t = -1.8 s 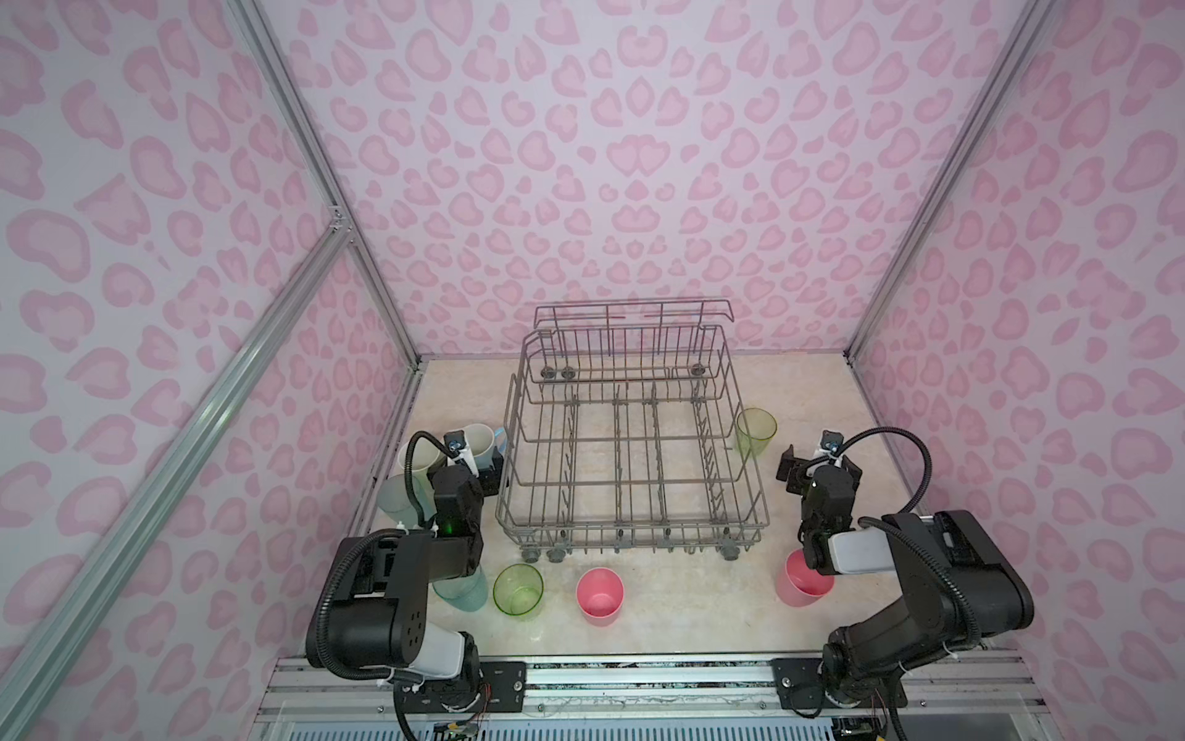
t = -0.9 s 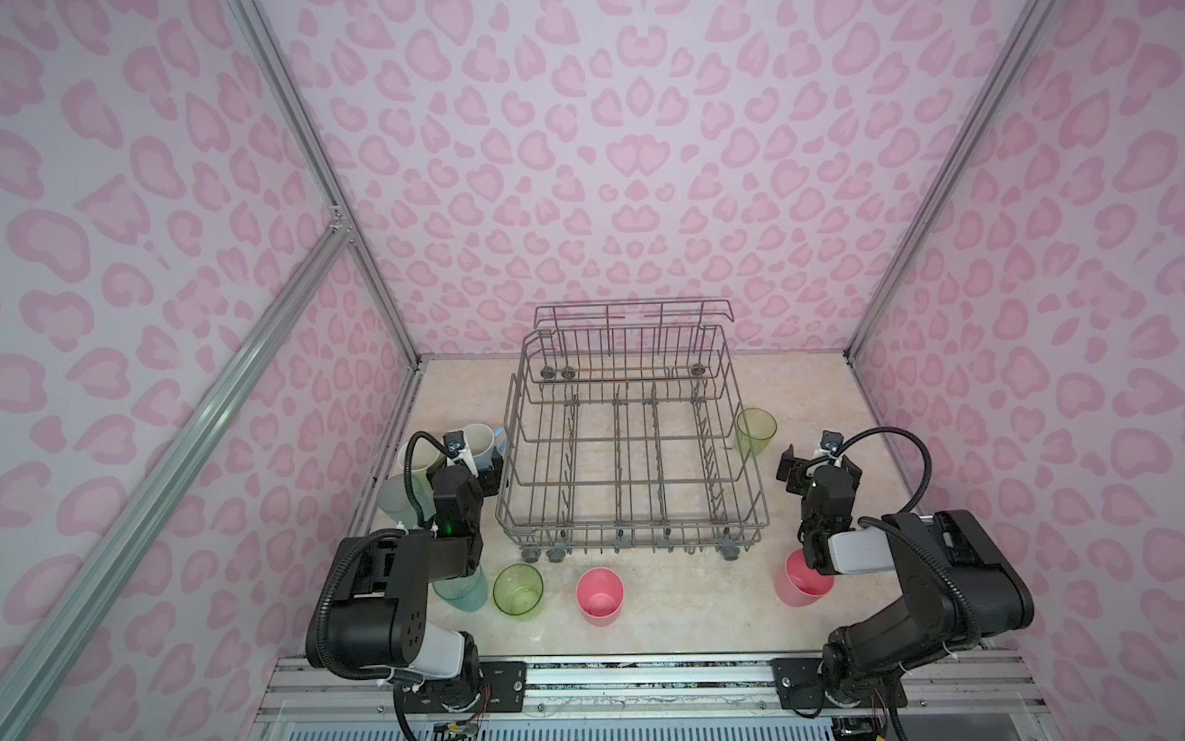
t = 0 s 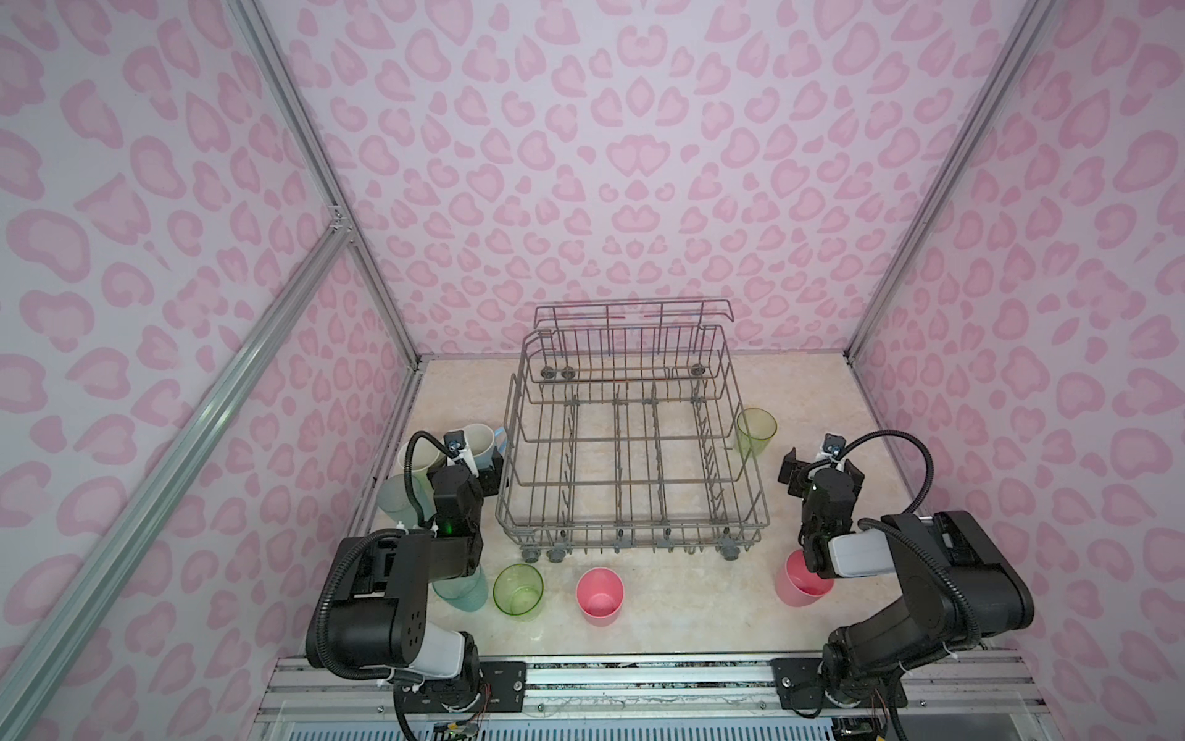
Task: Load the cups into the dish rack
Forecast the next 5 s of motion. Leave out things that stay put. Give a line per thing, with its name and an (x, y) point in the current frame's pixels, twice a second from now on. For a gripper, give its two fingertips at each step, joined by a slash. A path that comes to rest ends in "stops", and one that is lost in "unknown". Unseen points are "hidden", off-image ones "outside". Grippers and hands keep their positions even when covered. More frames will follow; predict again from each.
robot's left gripper: (451, 457)/(496, 450) (450, 456)/(496, 448) (443, 448)/(490, 439) (437, 440)/(485, 430) (432, 430)/(479, 417) (422, 409)/(468, 390) (418, 431)/(463, 406) (446, 445)/(468, 424) (459, 466)/(474, 442) (470, 471)/(478, 445) (471, 468)/(474, 443)
robot's right gripper: (796, 451)/(844, 462) (797, 451)/(846, 463) (800, 447)/(849, 459) (800, 444)/(850, 456) (805, 436)/(855, 449) (820, 410)/(869, 428) (778, 408)/(826, 421) (758, 424)/(799, 432) (748, 431)/(788, 437) stops

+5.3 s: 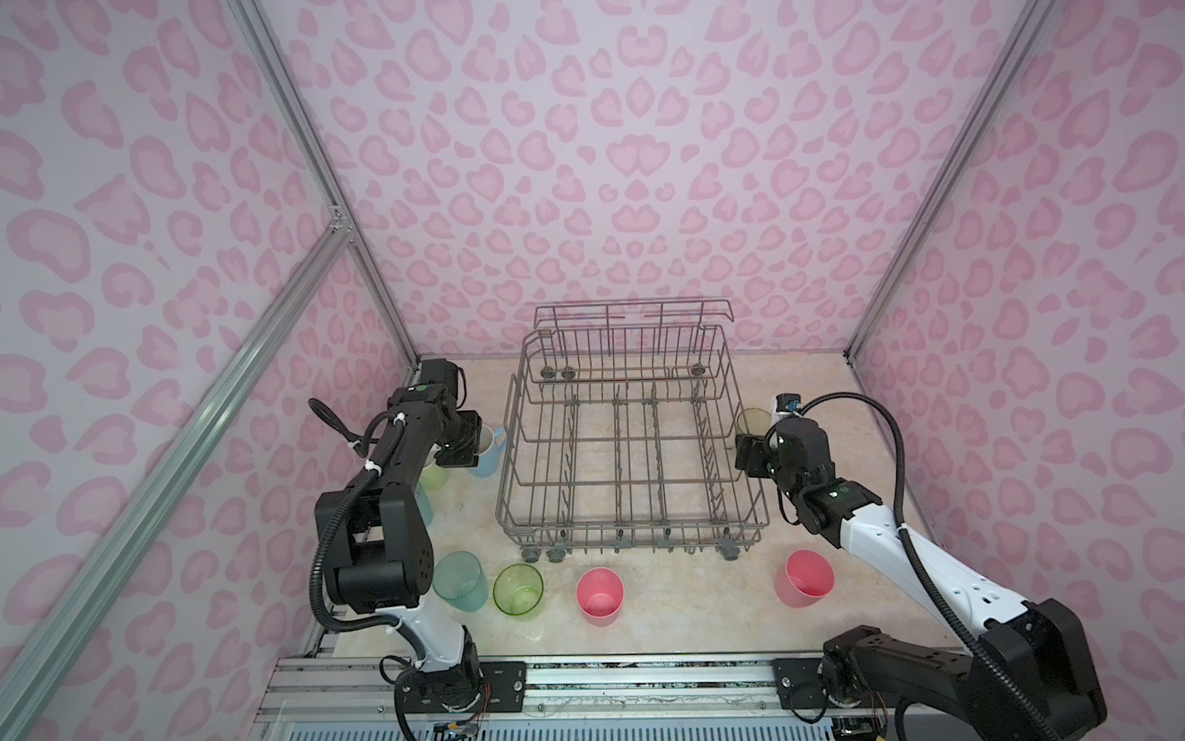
light blue mug: (480, 450) (480, 450) (480, 446) (480, 438) (472, 415) (465, 393) (467, 361) (512, 346) (575, 345) (601, 349) (607, 352)
robot's left gripper: (473, 465)/(475, 441) (477, 467)/(478, 449) (479, 460)/(479, 457) (477, 455)/(477, 451) (472, 439)/(472, 436) (456, 413)/(457, 409) (461, 383)/(461, 379) (500, 365)/(501, 362) (566, 361)/(568, 359) (584, 361)/(586, 359) (591, 365)/(592, 364)
robot's right gripper: (738, 437)/(778, 440) (730, 439)/(770, 439) (731, 438)/(770, 438) (731, 439)/(772, 439) (733, 439)/(773, 439) (732, 435)/(773, 436) (725, 425)/(765, 427) (698, 414)/(735, 418) (673, 387)/(694, 403) (662, 368)/(670, 388) (648, 362)/(652, 380)

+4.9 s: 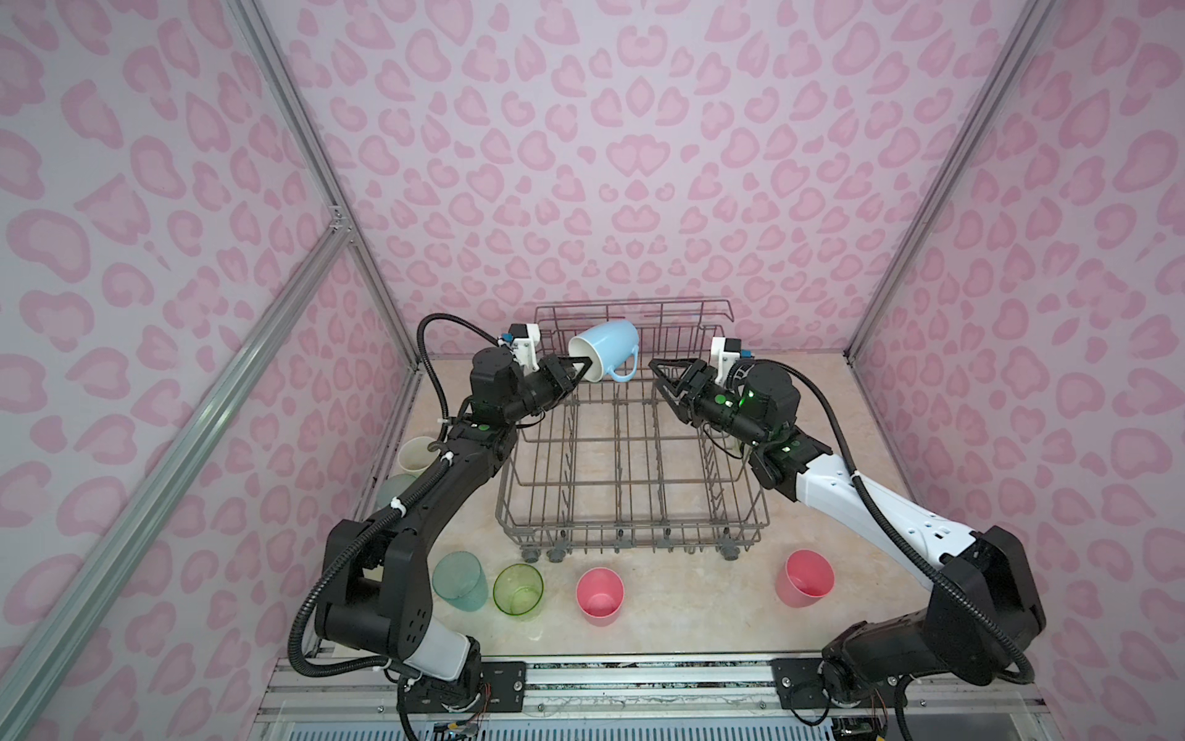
light blue mug: (605, 350) (615, 359) (618, 359) (620, 359) (631, 359) (642, 358) (656, 372) (666, 378) (650, 380) (593, 387) (571, 379)
robot's left gripper: (590, 363)/(591, 361) (598, 374)/(600, 372) (602, 374)/(604, 372) (602, 375)/(607, 370) (599, 380)/(611, 367) (593, 389)/(610, 374) (570, 394)/(597, 379) (544, 409)/(578, 395) (526, 403)/(570, 393) (495, 404)/(539, 390) (500, 413)/(542, 399)
robot's right gripper: (651, 363)/(655, 381) (637, 367)/(640, 380) (636, 372)/(636, 376) (640, 373)/(640, 377) (647, 371)/(648, 374) (659, 368)/(660, 370) (673, 381)/(676, 383) (682, 389)/(686, 390) (661, 389)/(665, 388) (606, 394)/(610, 392) (584, 384)/(588, 381)

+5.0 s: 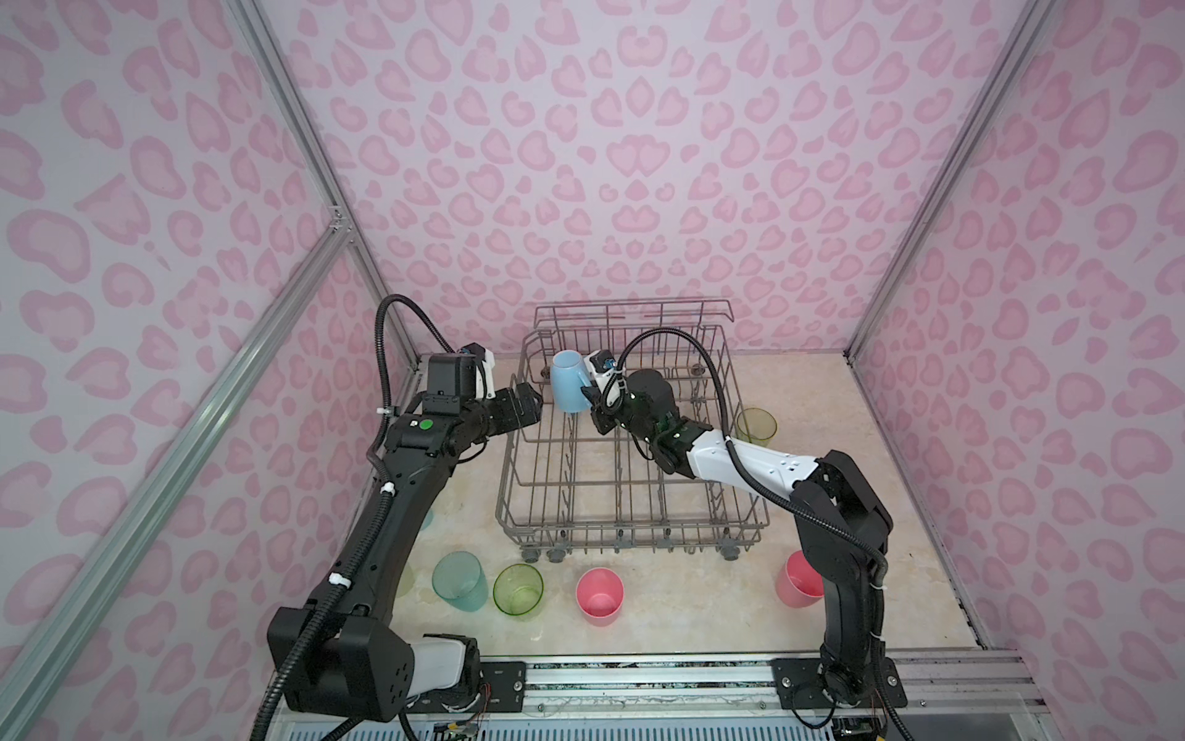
robot's left gripper: (499, 413)/(542, 400) (501, 409)/(543, 396) (501, 409)/(542, 395) (500, 409)/(541, 395) (498, 409)/(539, 394) (488, 418)/(531, 401) (456, 443)/(502, 420) (420, 460)/(463, 430) (403, 454)/(431, 419) (402, 456)/(418, 423) (408, 461)/(416, 431)
robot's right gripper: (584, 386)/(588, 383) (580, 379)/(584, 377) (582, 395)/(586, 392) (584, 402)/(587, 400) (579, 408)/(588, 400) (582, 395)/(602, 381) (607, 400)/(635, 382) (642, 446)/(671, 430) (644, 453)/(672, 438) stops

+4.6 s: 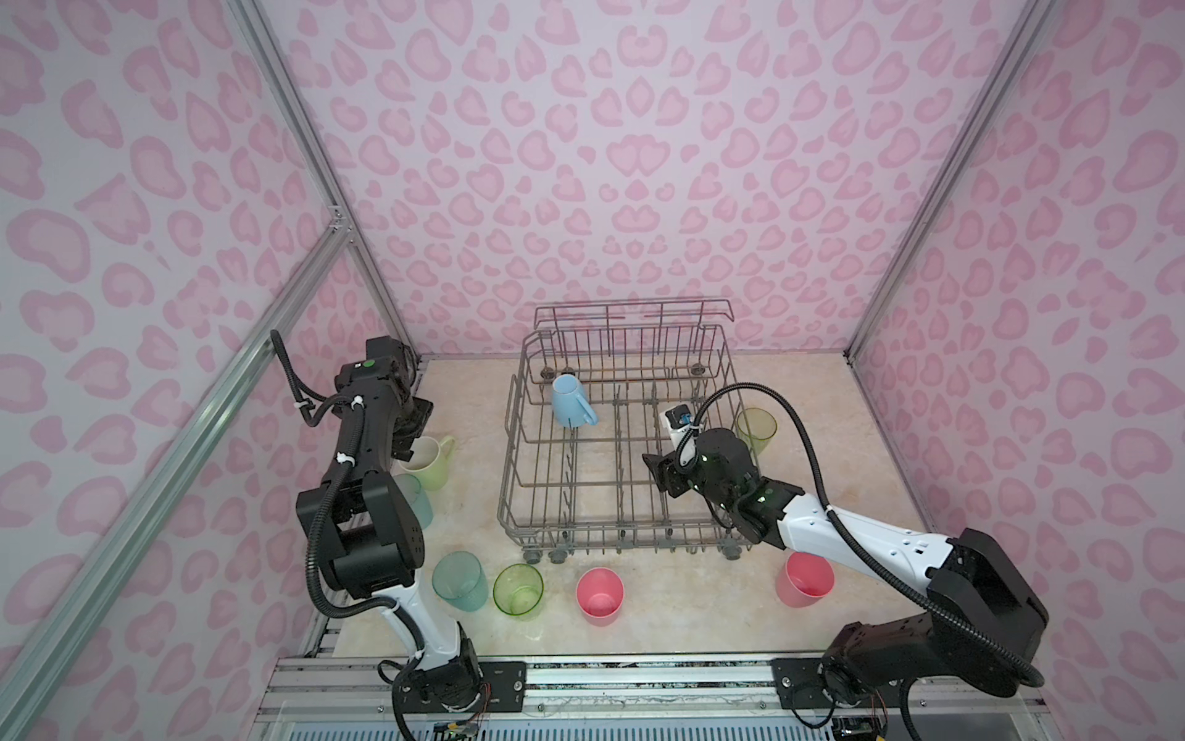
light green mug: (428, 463) (428, 463) (428, 463) (428, 463) (428, 463) (428, 465) (426, 464) (431, 455) (437, 439) (442, 424) (454, 402)
robot's left gripper: (403, 458)/(417, 427) (412, 461)/(418, 432) (413, 456)/(412, 429) (410, 456)/(407, 431) (411, 456)/(409, 438) (412, 451)/(411, 442) (417, 448)/(416, 444) (433, 433)/(433, 430) (436, 421)/(436, 417) (446, 407)/(446, 403) (454, 384)/(454, 380)

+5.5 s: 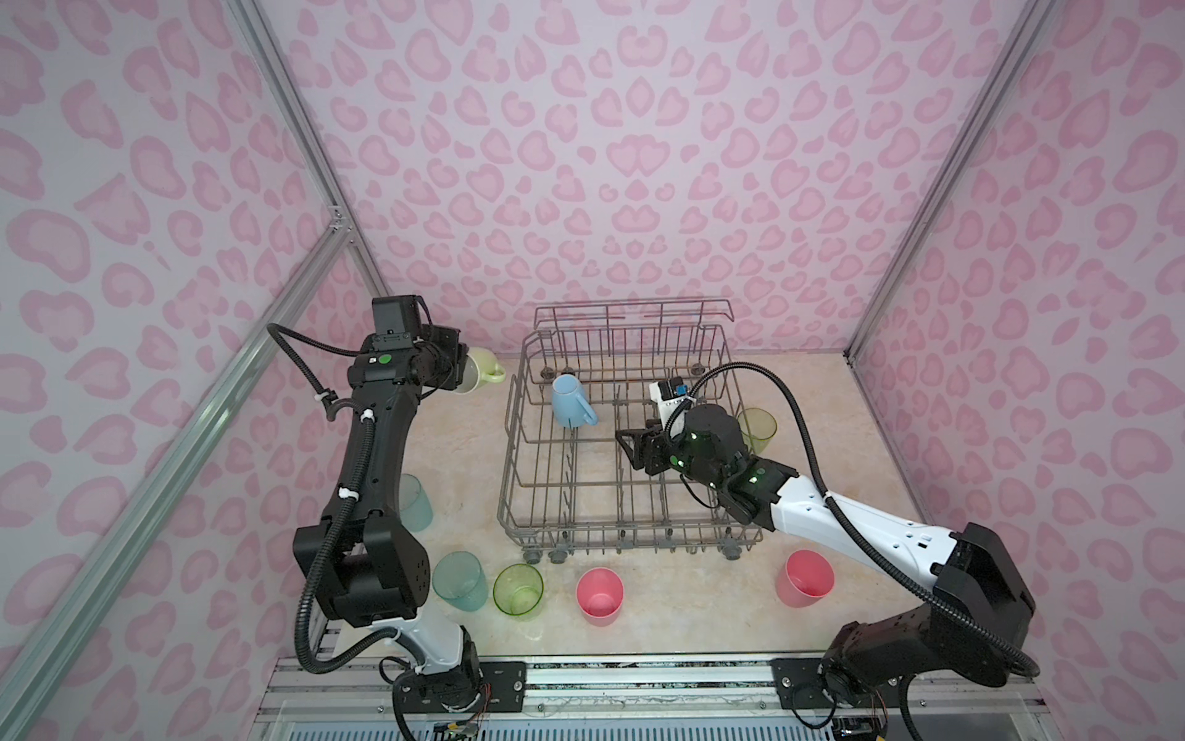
light green mug: (474, 369) (528, 350) (561, 364) (590, 368) (606, 369) (615, 370) (618, 368) (625, 365) (634, 365) (636, 376) (594, 410)
robot's left gripper: (467, 351)/(467, 347) (515, 334)/(516, 330) (550, 350)/(550, 347) (578, 351)/(579, 348) (594, 357)/(594, 354) (601, 360)/(602, 357) (604, 358)/(605, 352) (605, 372)/(611, 347) (587, 378)/(608, 346) (521, 387)/(560, 365) (479, 409)/(525, 394)
robot's right gripper: (617, 434)/(644, 425) (610, 416)/(634, 415) (619, 382)/(631, 395) (616, 379)/(623, 395) (622, 377)/(625, 389) (623, 375)/(625, 383) (627, 374)/(627, 377) (636, 374)/(638, 376) (652, 370)/(655, 372) (653, 387)/(657, 387) (606, 421)/(609, 418)

